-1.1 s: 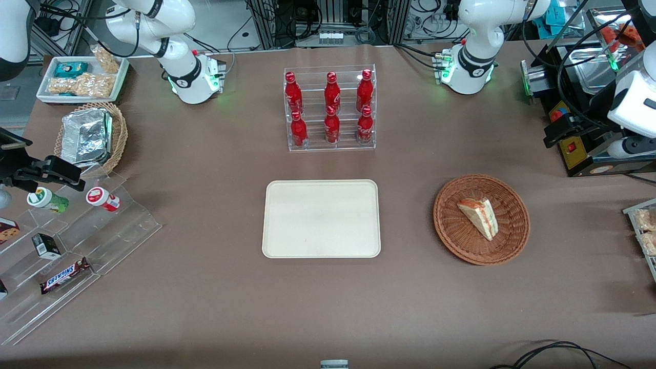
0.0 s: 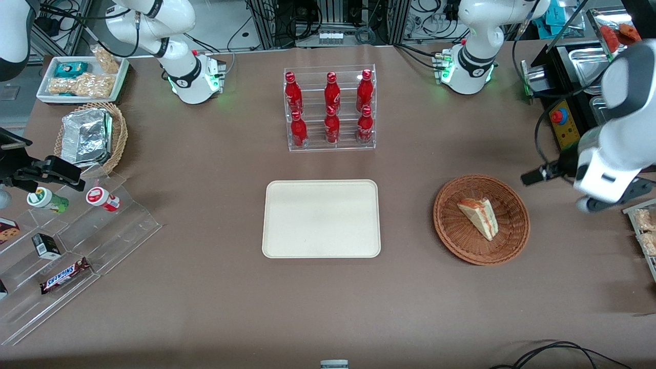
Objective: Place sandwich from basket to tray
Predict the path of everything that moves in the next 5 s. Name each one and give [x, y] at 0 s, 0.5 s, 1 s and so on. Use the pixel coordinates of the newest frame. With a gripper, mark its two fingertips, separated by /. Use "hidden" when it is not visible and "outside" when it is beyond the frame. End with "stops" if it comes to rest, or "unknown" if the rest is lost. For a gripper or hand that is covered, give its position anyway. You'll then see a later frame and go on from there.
wrapped triangular sandwich: [480, 217] [480, 217] [480, 217] [480, 217] [481, 218] [475, 217] [422, 210] [353, 214] [325, 217] [321, 222] [321, 222]
gripper: [525, 180]/[558, 167] [499, 214]/[522, 195] [479, 218]/[497, 198] [473, 218]/[490, 198] [478, 214]/[483, 207] [484, 210]/[487, 207] [426, 196]/[430, 194] [345, 195]/[349, 195] [324, 202]/[328, 202] [313, 214]/[331, 210] [327, 217]/[356, 207]

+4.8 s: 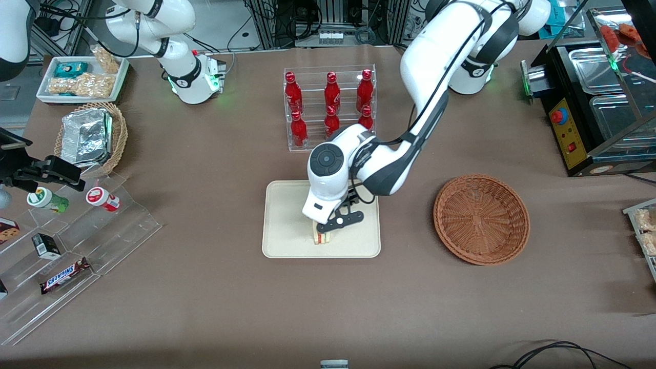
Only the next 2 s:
gripper: [319, 217]/[346, 208] [370, 208]/[402, 199] [475, 179]/[511, 168] [542, 156]/[579, 147] [563, 134]/[603, 129]

